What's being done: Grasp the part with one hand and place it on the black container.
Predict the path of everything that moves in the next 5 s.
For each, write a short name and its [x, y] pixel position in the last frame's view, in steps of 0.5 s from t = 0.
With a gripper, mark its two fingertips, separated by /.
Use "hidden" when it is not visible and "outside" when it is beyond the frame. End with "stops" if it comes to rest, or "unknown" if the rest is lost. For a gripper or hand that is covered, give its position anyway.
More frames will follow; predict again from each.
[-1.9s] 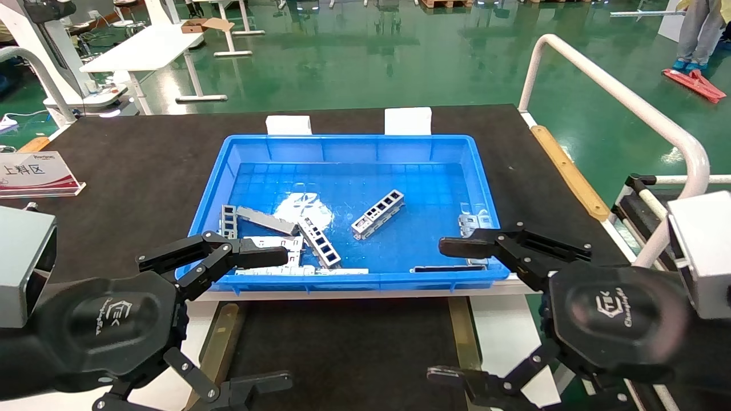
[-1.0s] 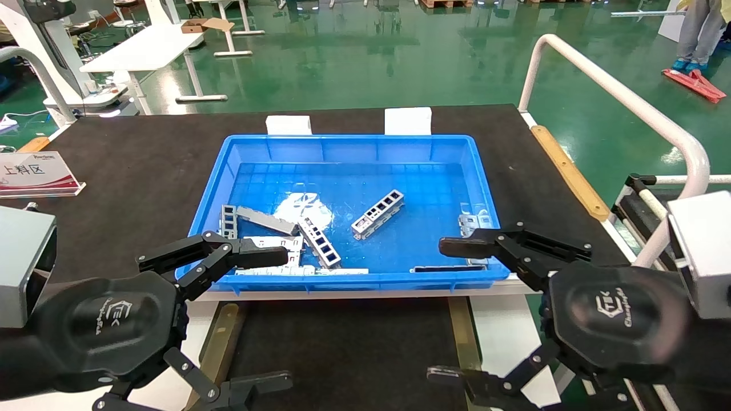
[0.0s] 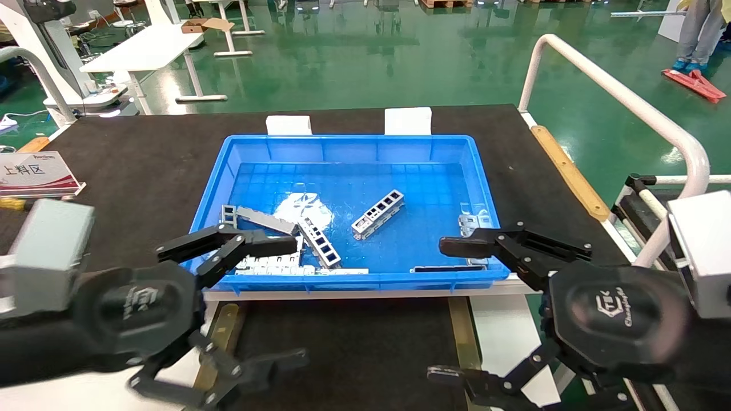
gray slotted metal part: [378, 215] [378, 215] [378, 215] [378, 215] [378, 215] [378, 215] [378, 215] [385, 217] [401, 175] [407, 147] [386, 256]
robot's left gripper: [294, 346]/[287, 256] [344, 287]/[326, 225] [382, 225]/[356, 184] [395, 213]/[367, 183] [385, 230]/[356, 203] [384, 234]/[356, 209] [385, 233]/[363, 213] [385, 224]/[375, 215] [396, 190]/[390, 184] [392, 171]/[387, 162] [376, 242]/[372, 229]
robot's right gripper: [439, 374]/[439, 245] [439, 374]/[439, 245] [439, 374]/[439, 245] [439, 374]/[439, 245] [439, 374]/[439, 245] [437, 371]/[437, 246] [426, 352]/[427, 258] [415, 322]/[417, 280] [413, 305]/[414, 295] stops

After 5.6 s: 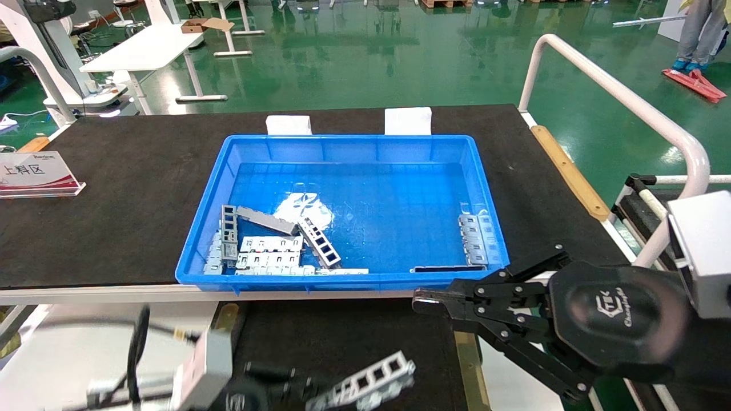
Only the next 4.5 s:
gray slotted metal part: [361, 386] [360, 376] [358, 367] [359, 360] [362, 357] [364, 355] [365, 360] stops
robot's left gripper: [345, 398]/[341, 384] outside [359, 388]/[352, 386] [361, 360]/[354, 361] [365, 358]/[358, 360] [365, 361]/[358, 362] [364, 363]/[355, 365] [377, 357]/[357, 358] [376, 373]/[345, 363] [359, 404]/[327, 376]
robot's right gripper: [413, 303]/[414, 297] [413, 303]/[414, 297] [413, 303]/[414, 297] [413, 303]/[414, 297] [413, 303]/[414, 297] [413, 303]/[414, 297] [413, 308]/[414, 293] [417, 330]/[419, 274] [429, 359]/[430, 254] [438, 373]/[438, 245]

